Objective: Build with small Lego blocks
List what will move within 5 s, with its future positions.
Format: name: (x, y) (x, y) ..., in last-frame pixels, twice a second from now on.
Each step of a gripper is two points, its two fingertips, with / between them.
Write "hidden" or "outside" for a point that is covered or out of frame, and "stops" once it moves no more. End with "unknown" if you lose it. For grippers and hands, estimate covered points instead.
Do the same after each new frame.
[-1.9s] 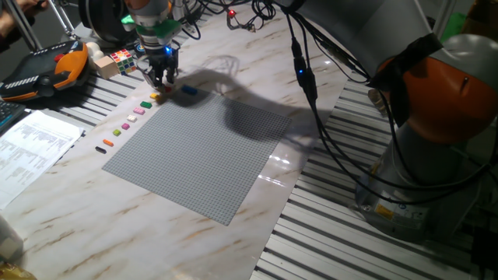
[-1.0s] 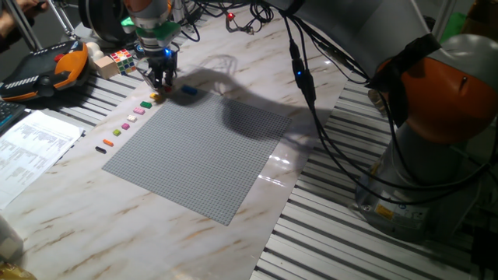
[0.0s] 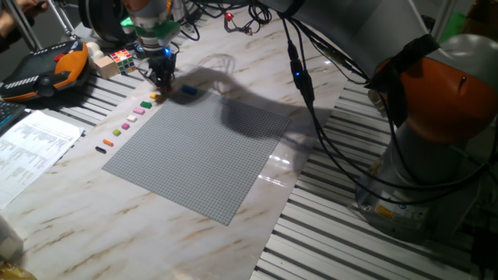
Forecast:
red Lego brick: (166, 89) (172, 88) (178, 89) (181, 93) (181, 93) (182, 93) (183, 93) (184, 94) stops
gripper: (164, 92)/(168, 88) (166, 89)/(169, 87) (175, 88)/(178, 85) (179, 92)/(182, 89) (180, 96)/(183, 93) (180, 95)/(183, 92) (180, 95)/(183, 92) (183, 97)/(186, 94) stops

